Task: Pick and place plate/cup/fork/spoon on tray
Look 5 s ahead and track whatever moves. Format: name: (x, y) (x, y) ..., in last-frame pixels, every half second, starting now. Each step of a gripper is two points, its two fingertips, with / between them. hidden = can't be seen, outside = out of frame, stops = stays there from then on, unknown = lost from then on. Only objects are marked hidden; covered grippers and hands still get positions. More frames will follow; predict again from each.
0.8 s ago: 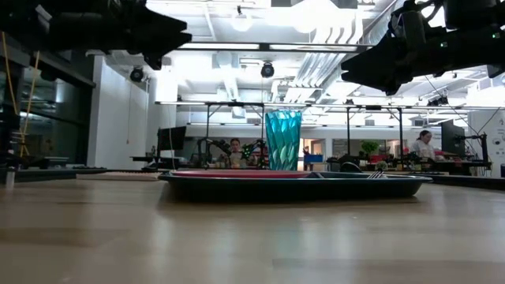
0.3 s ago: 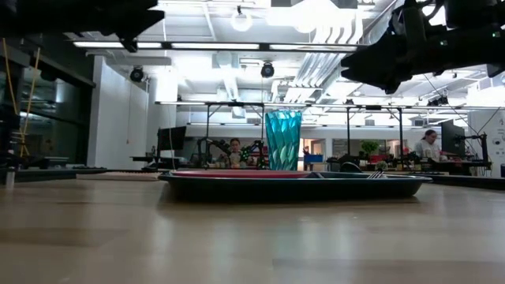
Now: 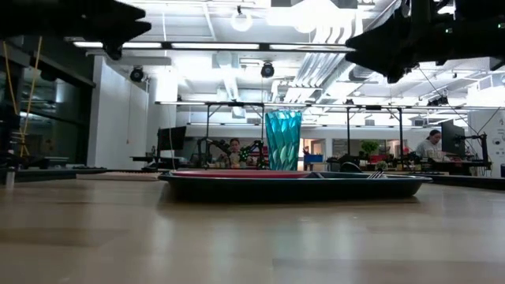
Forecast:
robot's left gripper: (149, 28)/(144, 19) (134, 49)/(125, 38) (128, 51)/(119, 42) (129, 60)/(121, 51) stops
robot's right gripper: (344, 45)/(343, 57) (348, 42)/(346, 55) (353, 41)/(350, 54) (391, 35)/(384, 50) (394, 57)/(386, 70) (392, 71)/(385, 82) stops

